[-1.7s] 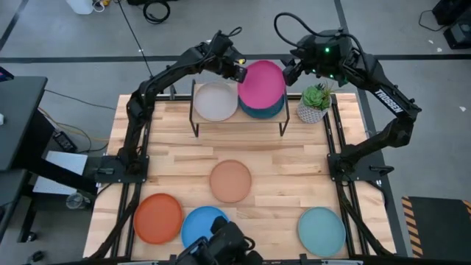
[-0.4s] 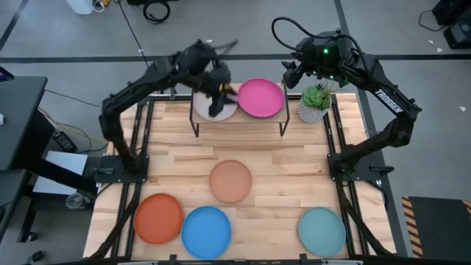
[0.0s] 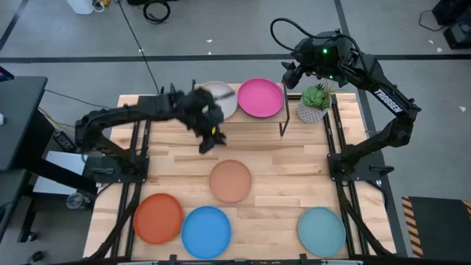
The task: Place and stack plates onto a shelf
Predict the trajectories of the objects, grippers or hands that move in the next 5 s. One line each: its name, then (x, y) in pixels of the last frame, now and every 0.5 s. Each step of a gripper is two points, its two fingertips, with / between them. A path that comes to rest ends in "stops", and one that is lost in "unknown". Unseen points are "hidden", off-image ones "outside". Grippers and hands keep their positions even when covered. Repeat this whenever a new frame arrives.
peach plate: (230, 181) (230, 181) (230, 181) (230, 181) (228, 184) (238, 148) (223, 117) (215, 98) stops
robot's left gripper: (226, 138)/(226, 144) (213, 174)/(215, 179) (207, 168)/(211, 170) (209, 171)/(214, 174) (212, 173)/(212, 174) (220, 139)/(221, 139) (198, 94)/(198, 94) (199, 88)/(200, 88) (198, 89)/(198, 89) (197, 87)/(202, 89) (213, 113)/(214, 118)
robot's right gripper: (282, 63)/(291, 54) (281, 64)/(289, 55) (280, 67)/(287, 57) (279, 68)/(287, 58) (280, 68)/(287, 58) (279, 67)/(286, 57) (279, 66)/(286, 57) (279, 66)/(286, 57) (279, 65)/(286, 58) (279, 66)/(285, 59) (279, 81)/(283, 74)

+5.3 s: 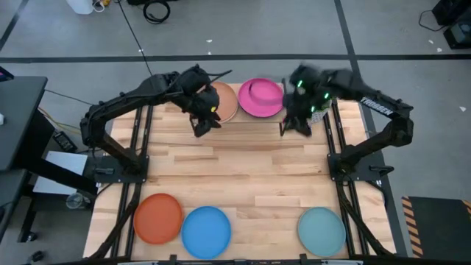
light teal plate: (322, 232) (322, 232) (322, 232) (322, 232) (322, 231) (321, 227) (316, 214) (291, 181) (270, 150) (257, 122) (253, 116)
robot's left gripper: (220, 120)/(220, 126) (206, 104)/(208, 111) (197, 93)/(200, 100) (197, 94)/(199, 100) (197, 94)/(200, 100) (197, 93)/(199, 99) (203, 90)/(206, 96) (214, 105)/(216, 110) (214, 104)/(218, 108) (223, 106)/(230, 111) (236, 109)/(242, 113)
robot's right gripper: (282, 130)/(281, 123) (303, 181)/(300, 175) (310, 202)/(306, 194) (316, 212)/(310, 202) (318, 212)/(314, 204) (317, 205)/(316, 203) (312, 196)/(312, 196) (293, 160)/(293, 160) (272, 126)/(272, 125) (266, 97)/(266, 97) (265, 96)/(266, 96)

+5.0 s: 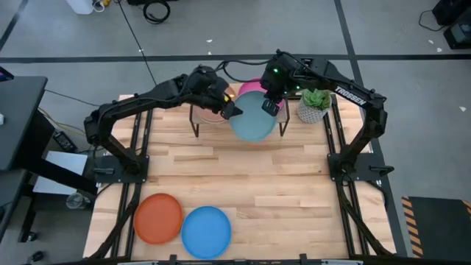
light teal plate: (253, 116) (251, 116) (238, 105) (215, 96) (210, 96) (214, 99) stops
robot's left gripper: (236, 109)/(242, 113) (238, 111)/(239, 112) (226, 101)/(228, 102) (197, 87)/(199, 87) (201, 90)/(203, 90) (200, 90)/(205, 91) (200, 83)/(206, 90) (209, 99)/(215, 107) (213, 100)/(216, 107) (210, 159)/(210, 169) (202, 195)/(204, 202)
robot's right gripper: (265, 96)/(266, 96) (264, 96)/(264, 96) (274, 83)/(279, 76) (291, 76)/(300, 65) (287, 80)/(295, 70) (285, 82)/(293, 72) (284, 81)/(292, 71) stops

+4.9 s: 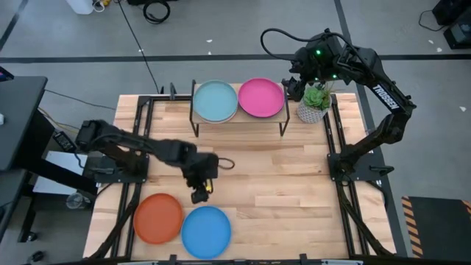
blue plate: (206, 233) (206, 233) (206, 233) (213, 223) (224, 191) (238, 134) (243, 105) (246, 95) (249, 84) (253, 86) (257, 90)
robot's left gripper: (204, 193)/(206, 201) (199, 201)/(202, 207) (199, 203)/(202, 210) (199, 207)/(200, 210) (212, 178)/(212, 179) (217, 115)/(217, 115) (223, 89)/(224, 89) (223, 78)/(223, 78) (207, 70)/(213, 73) (181, 55)/(188, 63) (185, 63)/(191, 72)
robot's right gripper: (282, 83)/(289, 72) (282, 84)/(288, 72) (282, 85)/(287, 73) (282, 85)/(287, 73) (279, 91)/(284, 79) (261, 101)/(266, 92) (255, 91)/(261, 83) (255, 83)/(258, 80) (257, 79)/(259, 78) (263, 78)/(264, 77) (269, 81)/(270, 81)

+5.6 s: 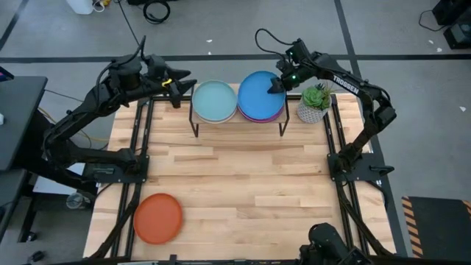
red-orange plate: (158, 219) (158, 219) (158, 219) (158, 219) (158, 219) (158, 219) (158, 219) (158, 219) (158, 220) (177, 209) (215, 163)
robot's left gripper: (191, 73)/(197, 80) (192, 73)/(197, 81) (192, 75)/(197, 83) (192, 75)/(197, 82) (193, 73)/(198, 81) (188, 120)/(191, 128) (190, 176)/(191, 183) (180, 193)/(178, 201) (168, 194)/(168, 200) (170, 199)/(170, 200) (204, 140)/(204, 140)
robot's right gripper: (268, 92)/(270, 92) (277, 90)/(281, 88) (284, 93)/(288, 91) (279, 98)/(283, 95) (272, 103)/(275, 99) (279, 78)/(282, 74) (282, 75)/(285, 71) (275, 78)/(278, 74) (273, 80)/(276, 76) (272, 79)/(276, 75) (259, 91)/(262, 86)

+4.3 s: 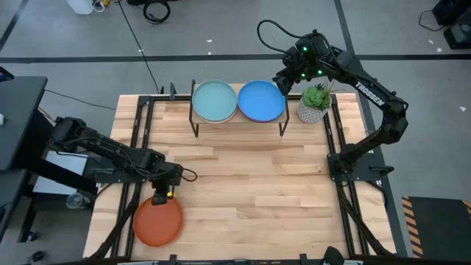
red-orange plate: (158, 221) (206, 192) (229, 119) (242, 96) (245, 87) (256, 88) (261, 95) (262, 98) (262, 103) stops
robot's left gripper: (167, 197)/(167, 198) (196, 174)/(196, 175) (206, 111)/(207, 111) (219, 91)/(219, 91) (220, 85)/(221, 85) (205, 75)/(212, 78) (206, 78)/(212, 82) (209, 81)/(214, 85) (197, 75)/(203, 80) (200, 79)/(204, 86) (205, 101)/(206, 103)
robot's right gripper: (273, 80)/(276, 75) (267, 87)/(269, 83) (249, 90)/(253, 82) (249, 87)/(254, 80) (252, 81)/(254, 80) (260, 81)/(261, 80) (268, 87)/(270, 86) (267, 94)/(271, 92) (276, 90)/(282, 87) (283, 87)/(288, 82) (295, 101)/(299, 97)

